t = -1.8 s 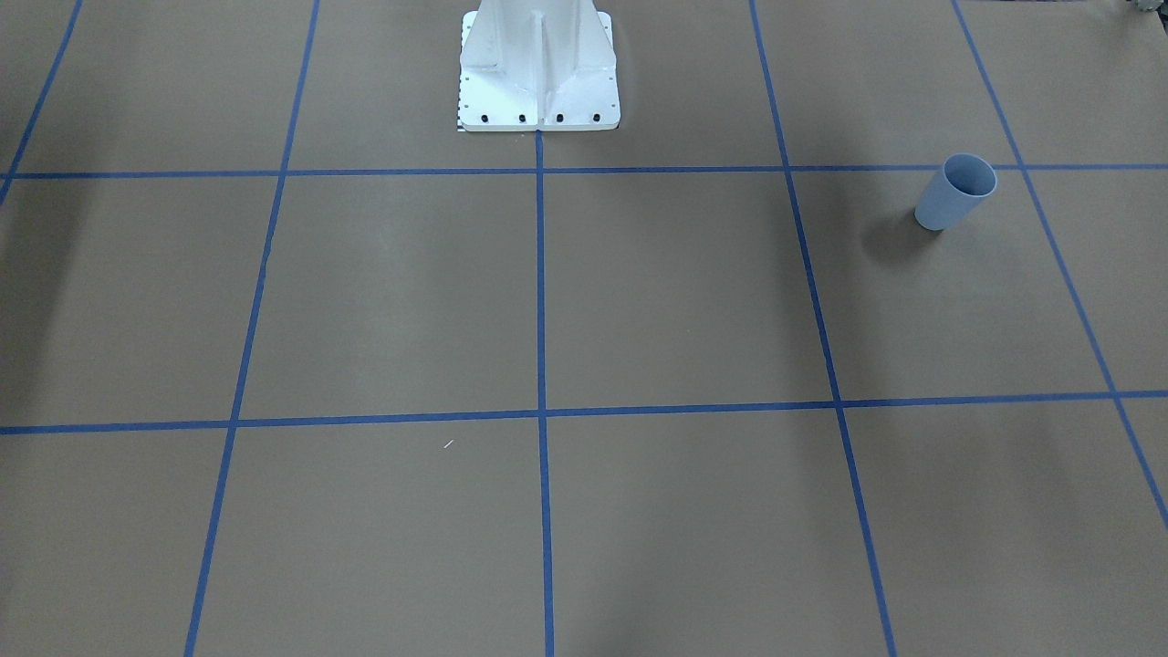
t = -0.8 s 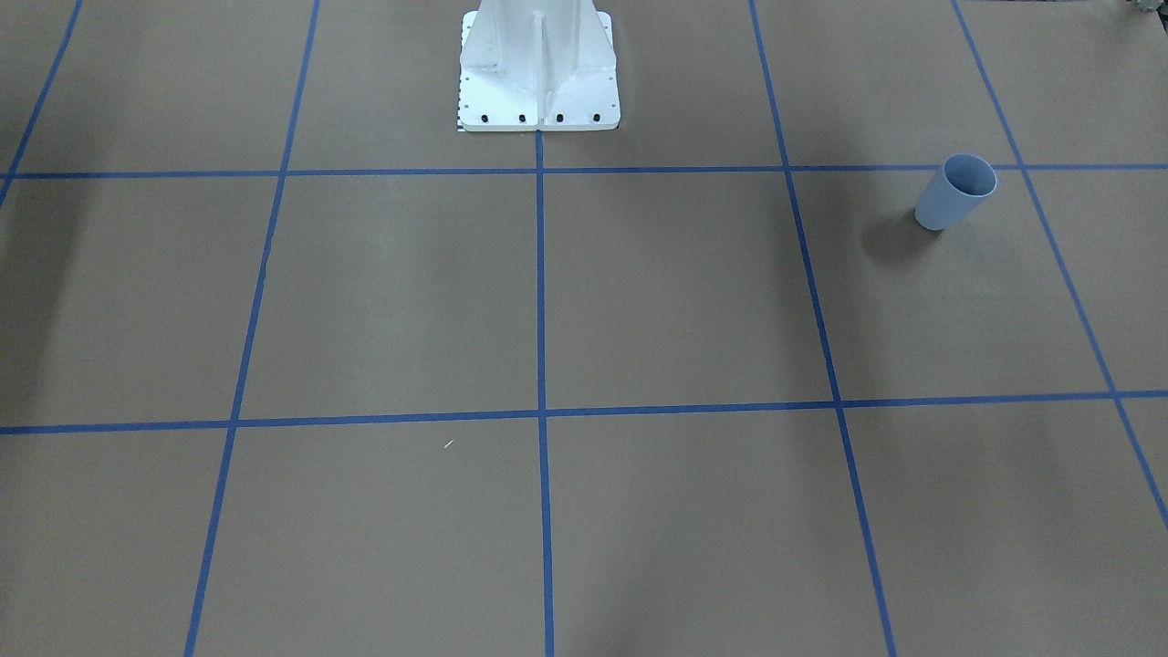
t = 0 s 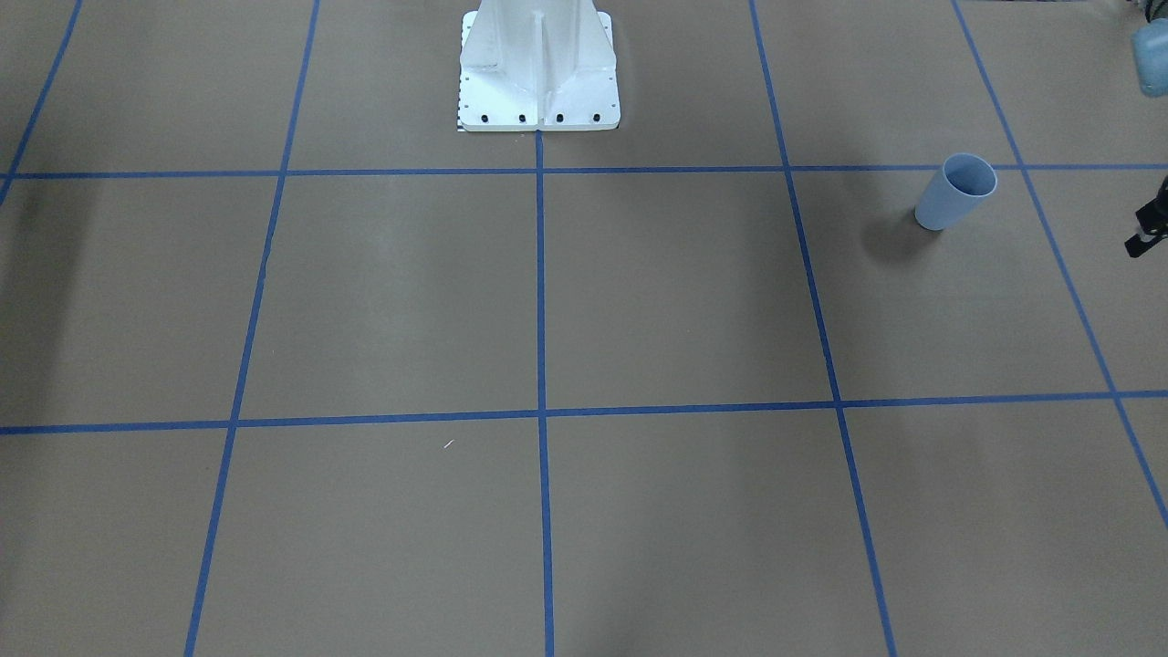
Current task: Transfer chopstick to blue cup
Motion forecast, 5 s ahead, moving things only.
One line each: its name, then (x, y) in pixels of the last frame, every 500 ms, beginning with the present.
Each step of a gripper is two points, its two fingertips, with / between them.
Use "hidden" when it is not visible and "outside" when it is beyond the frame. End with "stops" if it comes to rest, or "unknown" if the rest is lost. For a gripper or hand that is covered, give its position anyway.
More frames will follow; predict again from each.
blue cup: (954, 192) (954, 192) (954, 192) (954, 192) (954, 192) (943, 194) (928, 197) (913, 201) (807, 265) (714, 304) (633, 319)
robot's left gripper: outside/(1134, 251) (1091, 223)/(1033, 220) (1048, 198)/(995, 195) (1034, 181)/(983, 176) (1019, 179)/(969, 174) (1009, 183)/(961, 178) (979, 188)/(973, 187) (943, 194)/(941, 194) (852, 256)/(850, 256) (697, 304)/(694, 305) (592, 311)/(589, 312)

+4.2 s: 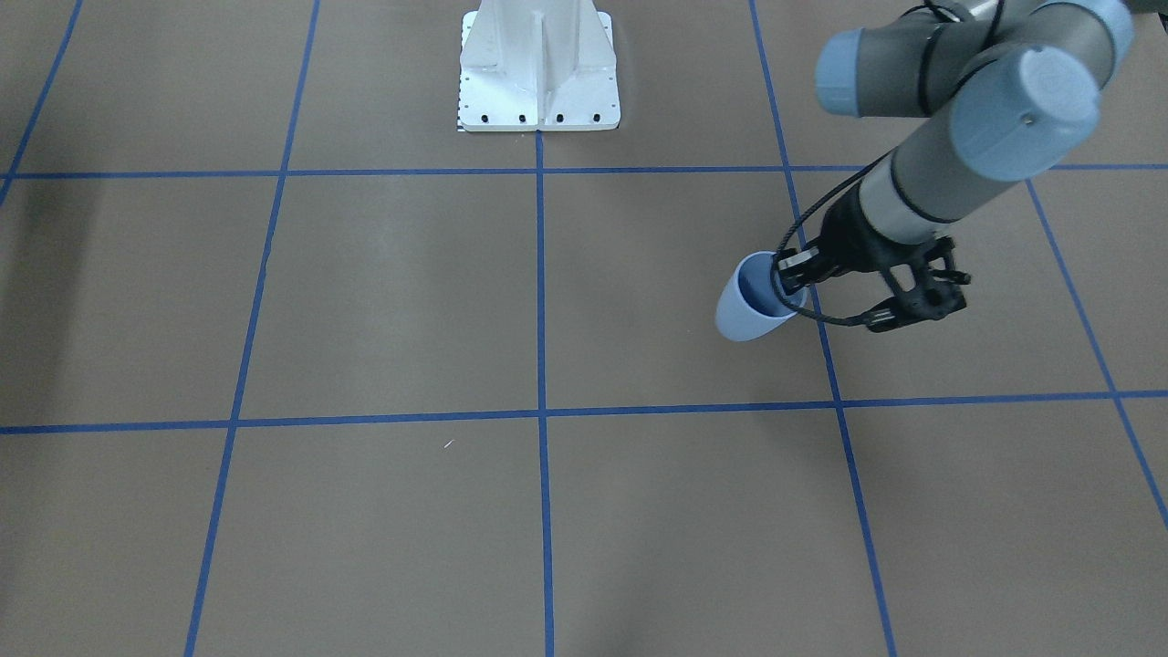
blue cup: (757, 296) (677, 311) (596, 326) (549, 336) (540, 340) stops
robot's left gripper: (788, 286)/(786, 286) (634, 314)/(631, 315) (582, 311)/(579, 312) (575, 323)/(572, 324) (565, 327)/(563, 328) (568, 328)/(559, 330) (609, 317)/(563, 328) (673, 288)/(601, 303) (691, 279)/(620, 294) (698, 281)/(627, 296) (702, 282)/(631, 298)

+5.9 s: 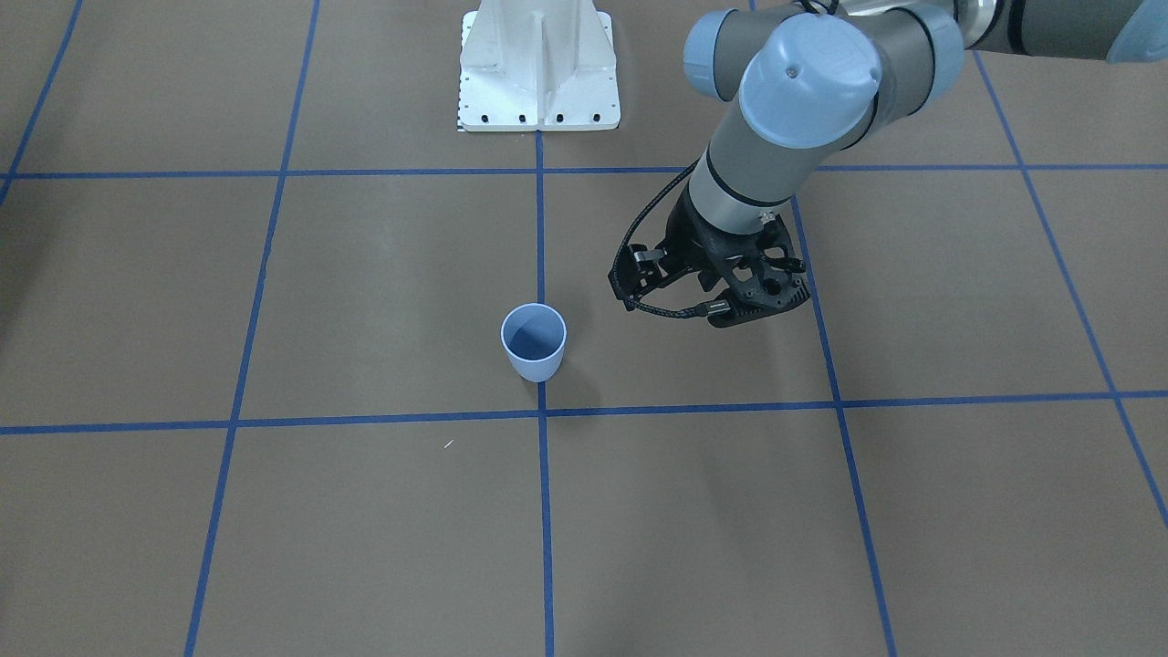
pink chopstick: hidden hidden hidden hidden hidden hidden hidden hidden (372, 266) (453, 294) (505, 315)
robot's left gripper: (700, 284)/(630, 300) (700, 284)/(630, 300) (700, 284)/(629, 299) (698, 281)/(628, 297) (697, 280)/(626, 295) (698, 281)/(627, 296) (713, 278)/(644, 293) (780, 300)/(709, 312) (874, 327)/(801, 336) (902, 334)/(829, 343) (904, 338)/(832, 347)
robot's right gripper: outside outside outside outside outside outside outside outside (357, 258)/(348, 262) (470, 282)/(462, 285) (501, 312)/(493, 314)

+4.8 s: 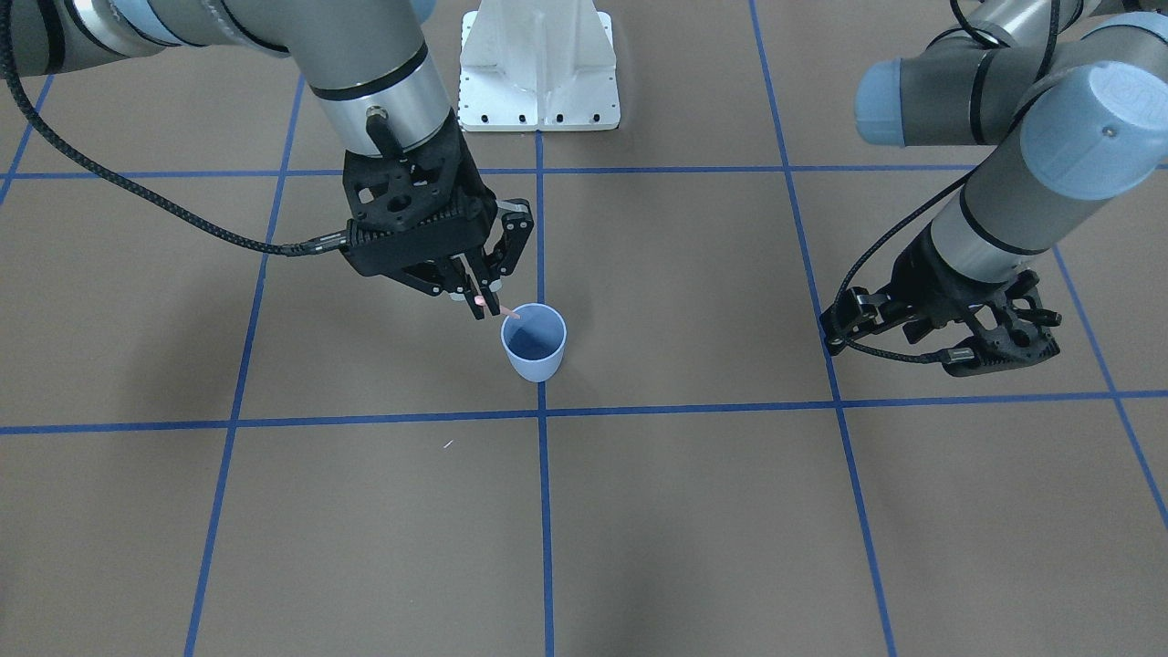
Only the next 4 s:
pink chopstick: (500, 310) (511, 322) (523, 335) (528, 347) (531, 360) stops
robot's left gripper: (904, 336)/(831, 346) (905, 338)/(833, 348) (906, 339)/(834, 349) (910, 341)/(838, 352) (983, 351)/(907, 359) outside/(1100, 333) outside outside outside
robot's right gripper: (493, 305)/(485, 308) (515, 310)/(507, 312) (528, 311)/(520, 313) (548, 306)/(490, 326) (348, 300)/(246, 327) outside outside outside outside

